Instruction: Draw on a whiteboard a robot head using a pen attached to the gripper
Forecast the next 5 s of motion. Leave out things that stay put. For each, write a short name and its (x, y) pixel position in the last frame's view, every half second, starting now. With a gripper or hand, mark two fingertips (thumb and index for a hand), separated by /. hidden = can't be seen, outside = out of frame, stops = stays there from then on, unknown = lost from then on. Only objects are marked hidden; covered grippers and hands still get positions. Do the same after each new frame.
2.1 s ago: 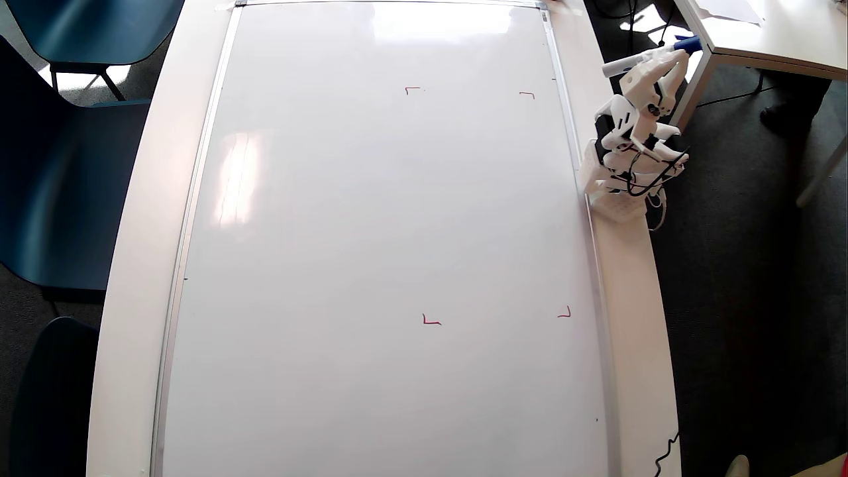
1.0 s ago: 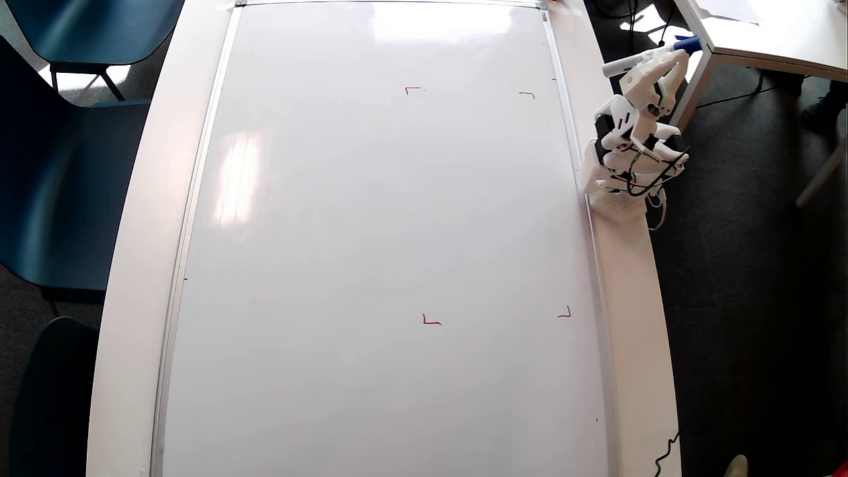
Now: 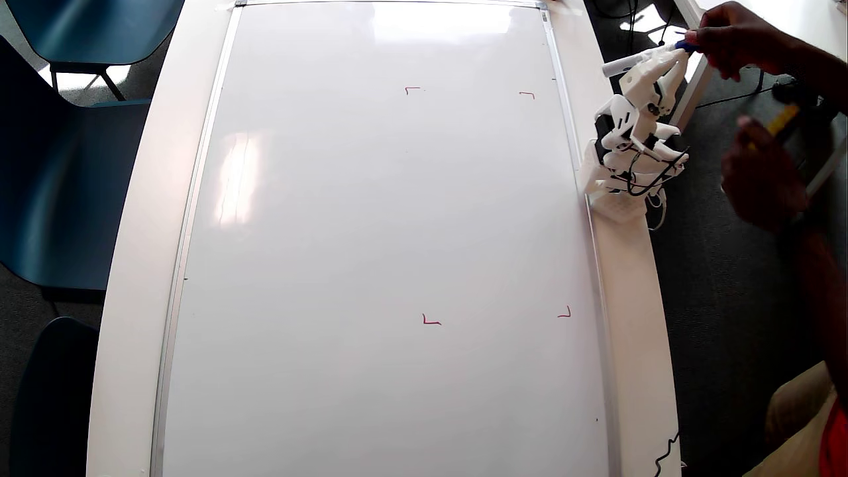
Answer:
white marker pen: (649, 58) (649, 58) (649, 58) (649, 58) (649, 58) (649, 58) (646, 51) (645, 37) (644, 23) (620, 19) (583, 21)
blue marker cap: (689, 44) (845, 225) hidden hidden hidden hidden hidden hidden hidden hidden hidden
hand on the right: (745, 122)/(739, 142) (810, 309)/(796, 331) outside outside outside outside outside outside outside outside outside
gripper: (693, 56)/(692, 56) (693, 56)/(692, 56) (693, 56)/(692, 56) (693, 56)/(692, 56) (693, 56)/(692, 56) (693, 56)/(692, 56) (690, 47)/(690, 47) (680, 29)/(680, 28) (682, 14)/(682, 14) outside (620, 3)/(620, 3)

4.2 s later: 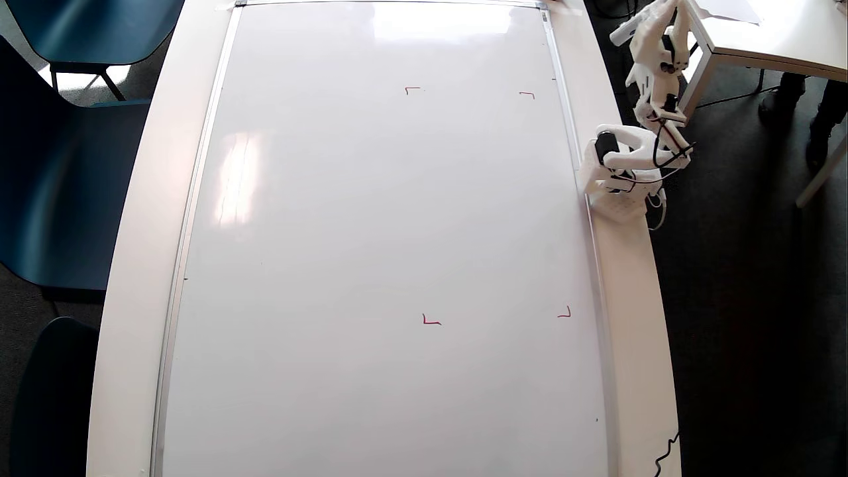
white marker pen: (643, 17) (605, 20) (568, 23) (530, 25) (494, 40) (458, 55) (451, 73) (471, 98) (520, 132) (543, 144) (543, 176)
gripper: (680, 4)/(680, 4) outside (620, 7)/(619, 6) (554, 10)/(554, 9) (531, 5)/(531, 4) (471, 24)/(471, 23) (397, 72)/(397, 71) (449, 124)/(449, 123) (504, 168)/(503, 167) (534, 183)/(533, 182) (542, 223)/(542, 222)

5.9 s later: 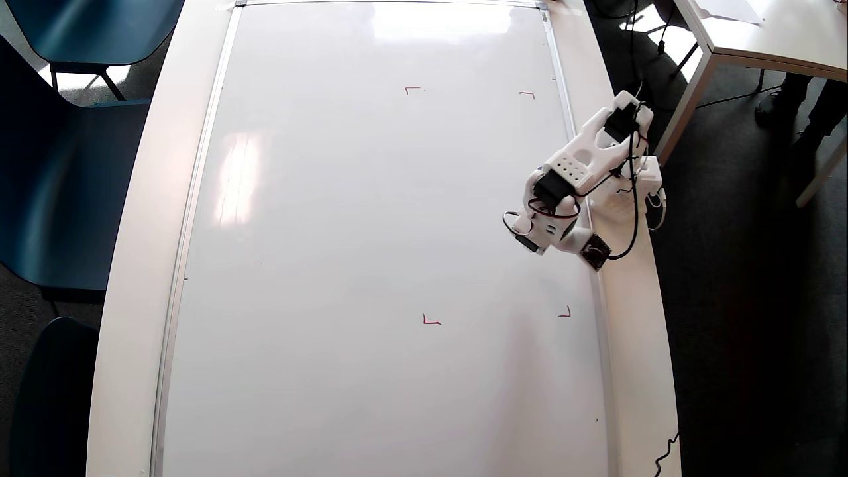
white marker pen: (543, 213) (529, 212) (495, 206) (476, 199) (473, 197) (470, 196) (462, 200) (458, 206) (458, 207) (461, 206) (482, 204)
gripper: (538, 255)/(537, 255) (537, 255)/(536, 254) (487, 257)/(487, 256) (473, 245)/(472, 245) (475, 247)/(474, 246) (470, 239)/(469, 238) (459, 250)/(458, 250) (457, 256)/(456, 256) (456, 257)/(455, 257) (463, 255)/(462, 254) (487, 249)/(486, 249)

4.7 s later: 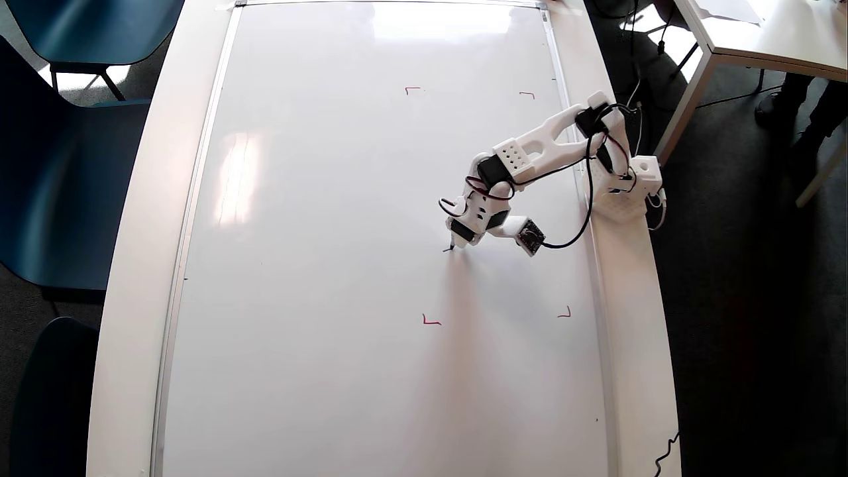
white marker pen: (464, 205) (494, 203) (513, 201) (525, 200) (516, 178) (511, 150) (515, 124) (514, 111) (499, 107) (472, 110) (454, 120)
gripper: (469, 253)/(468, 253) (502, 249)/(501, 249) (519, 241)/(519, 241) (534, 246)/(533, 245) (519, 221)/(518, 221) (516, 197)/(515, 197) (517, 171)/(517, 170) (513, 147)/(513, 146) (493, 147)/(493, 146) (463, 147)/(463, 147) (444, 158)/(444, 157)

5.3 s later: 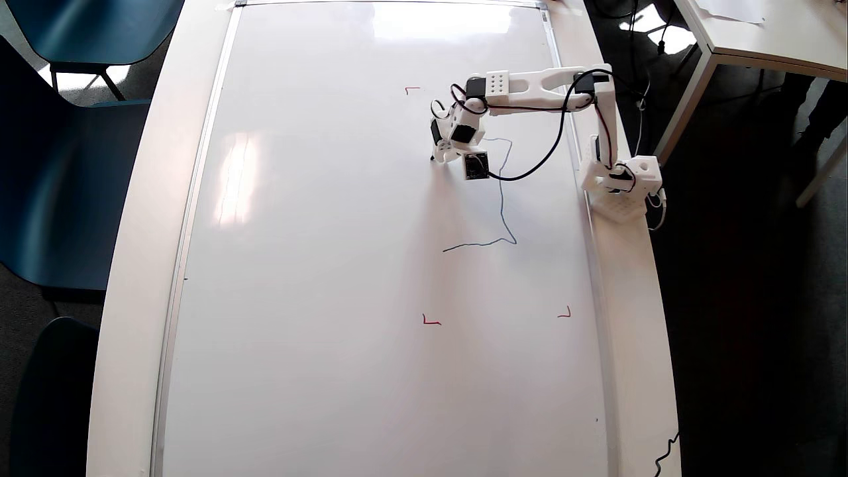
white marker pen: (448, 127) (453, 154) (457, 181) (462, 200) (464, 209) (474, 199) (483, 186) (483, 188) (482, 189) stops
gripper: (442, 171)/(441, 171) (445, 201)/(445, 201) (454, 231)/(454, 231) (460, 249)/(460, 249) (457, 258)/(457, 258) (463, 250)/(462, 249) (476, 231)/(475, 231) (476, 234)/(476, 233) (469, 237)/(469, 236) (464, 242)/(463, 242) (475, 239)/(474, 239)

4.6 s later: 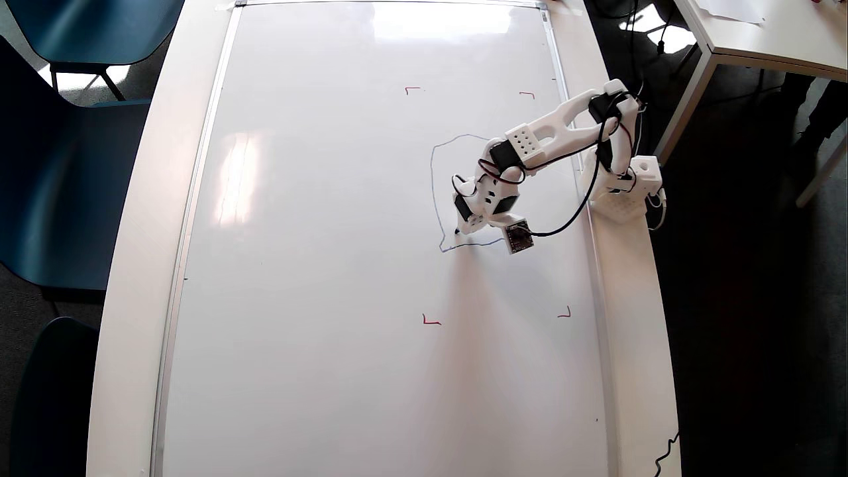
white marker pen: (476, 196) (481, 194) (485, 190) (482, 176) (479, 172) (469, 182) (472, 193) (478, 195) (480, 180) (485, 158) (483, 144)
gripper: (464, 242)/(463, 241) (476, 239)/(476, 238) (484, 236)/(484, 235) (480, 218)/(480, 217) (476, 218)/(476, 217) (457, 223)/(456, 222) (475, 248)/(474, 247) (470, 240)/(470, 239) (471, 232)/(470, 232) (474, 204)/(473, 203) (473, 181)/(472, 180)

